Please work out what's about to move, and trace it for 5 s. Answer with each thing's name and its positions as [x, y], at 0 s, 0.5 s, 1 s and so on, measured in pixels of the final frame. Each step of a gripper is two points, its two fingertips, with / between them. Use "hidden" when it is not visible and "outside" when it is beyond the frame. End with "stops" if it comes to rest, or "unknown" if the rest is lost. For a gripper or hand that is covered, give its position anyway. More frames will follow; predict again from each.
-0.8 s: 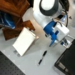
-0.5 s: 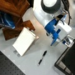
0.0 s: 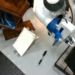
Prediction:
black jewelry box lid: [72, 59] [73, 59] [74, 61] hidden hidden hidden hidden hidden hidden hidden hidden
gripper: [73, 45]/[74, 44] outside outside outside outside outside outside outside outside outside [69, 40]/outside

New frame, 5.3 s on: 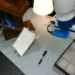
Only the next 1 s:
gripper: [63, 37]/outside [57, 33]/[69, 38] [54, 32]/[65, 37]

